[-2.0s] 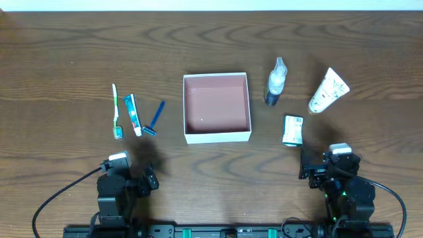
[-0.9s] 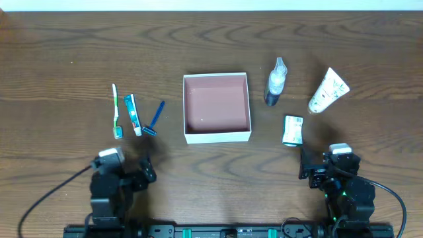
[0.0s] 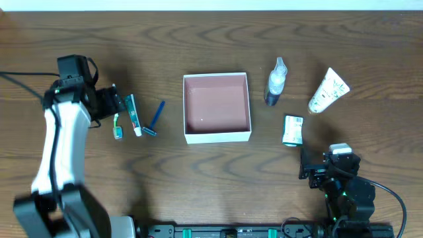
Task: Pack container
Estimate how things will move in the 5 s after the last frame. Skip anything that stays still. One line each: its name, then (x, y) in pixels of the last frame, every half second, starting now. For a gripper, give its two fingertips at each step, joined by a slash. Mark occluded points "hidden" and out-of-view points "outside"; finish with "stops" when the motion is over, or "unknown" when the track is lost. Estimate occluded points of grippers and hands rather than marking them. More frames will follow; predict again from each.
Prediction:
white box with pink interior: (217, 108) (217, 108) (217, 108) (217, 108) (217, 108) (217, 108) (217, 108) (215, 110) (209, 111) stops
green and white toothbrush: (116, 113) (116, 113) (114, 113) (144, 107) (174, 101) (194, 101) (194, 108) (190, 112) (185, 113) stops
left gripper: (99, 103)/(123, 99) (106, 103)/(122, 102) (110, 106)/(116, 106) (141, 104)/(147, 104) (172, 102)/(178, 103) (191, 102)/(197, 103) (191, 107)/(197, 107) (181, 108)/(190, 109) (158, 104)/(173, 105) (124, 107)/(143, 104) (131, 110)/(141, 109)

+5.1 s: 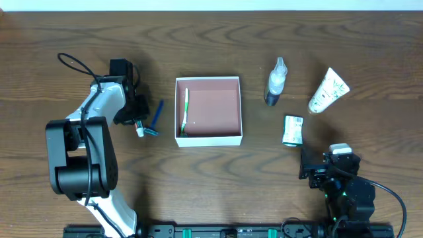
small teal toothpaste tube: (137, 115) (145, 105) (182, 103) (193, 110) stops
blue razor: (155, 120) (155, 120) hidden hidden hidden hidden (155, 120) (154, 120) (156, 118) (187, 112) (206, 110)
left gripper: (132, 111)/(141, 110) (140, 104)/(150, 104) (178, 103)/(187, 103) (189, 108)/(198, 109) (186, 104)/(200, 105) (167, 100)/(183, 102) (148, 104)/(161, 106) (152, 110)/(160, 111) (155, 108)/(160, 109) (186, 106)/(191, 107) (204, 105)/(211, 106)

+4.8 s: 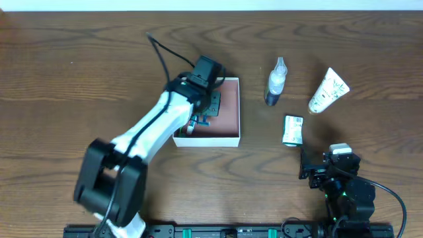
clear bottle with dark liquid: (276, 82) (276, 82) (276, 82) (276, 82) (276, 82) (276, 82) (276, 82) (270, 82) (256, 81) (242, 80) (229, 89)
left gripper: (204, 104)/(210, 105) (205, 106)/(211, 107) (178, 103)/(197, 104) (101, 105)/(142, 101) (92, 119)/(133, 112) (87, 127)/(128, 119) stops
right gripper: (302, 147)/(332, 149) (302, 147)/(332, 149) (302, 147)/(332, 148) (300, 141)/(332, 142) (297, 119)/(332, 118) (282, 91)/(317, 90) (262, 71)/(294, 71) (257, 72)/(285, 74) (245, 75)/(269, 76) (233, 78)/(252, 78) (220, 85)/(237, 85)

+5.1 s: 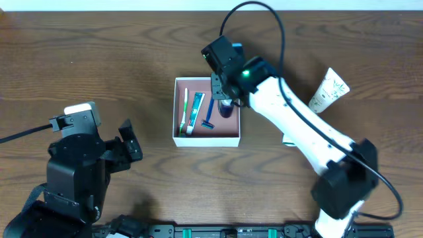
white leaf-patterned tube: (329, 91) (329, 91) (329, 91) (329, 91) (329, 92) (322, 92) (285, 90) (240, 108) (228, 111) (223, 110) (220, 110)
right gripper: (217, 87)/(235, 87) (215, 86)/(233, 86) (234, 74)/(262, 74) (289, 71)/(317, 72) (325, 71)/(348, 73) (325, 76)/(336, 81) (293, 84)/(296, 93) (246, 101)/(250, 109) (229, 99)/(241, 101) (258, 94)/(280, 95) (277, 99)/(306, 101)

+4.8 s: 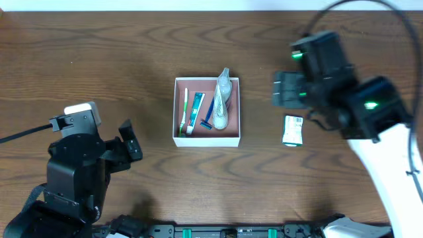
white leaf-patterned tube: (220, 110) (220, 110) (220, 110) (220, 110) (220, 110) (215, 114) (214, 115) (213, 114) (213, 115) (214, 116) (215, 118)
green and white soap packet: (292, 130) (292, 130) (292, 130) (274, 123) (255, 116) (214, 122) (216, 123) (218, 123) (214, 125) (206, 129) (198, 133)
right gripper: (275, 91)/(304, 92) (281, 112)/(308, 114) (280, 122)/(305, 123) (265, 121)/(287, 119) (249, 120)/(268, 115) (208, 114)/(223, 130) (210, 115)/(225, 130) (211, 115)/(227, 130) (207, 118)/(223, 133) (200, 122)/(216, 137) (192, 127)/(208, 141)

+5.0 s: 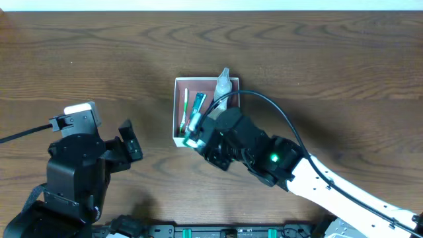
left gripper: (87, 127)/(128, 119) (87, 127)/(128, 119) (87, 127)/(128, 119) (87, 127)/(128, 119) (87, 127)/(128, 119) (87, 127)/(128, 119) (87, 127)/(128, 119) (87, 127)/(128, 119) (87, 127)/(128, 119) (87, 127)/(128, 119) (77, 130)/(116, 119)
right gripper: (192, 127)/(208, 141) (189, 123)/(206, 137) (185, 119)/(203, 133) (191, 124)/(213, 130) (215, 138)/(243, 121) (262, 115)/(295, 104) (297, 123)/(329, 121) (297, 140)/(328, 138) stops

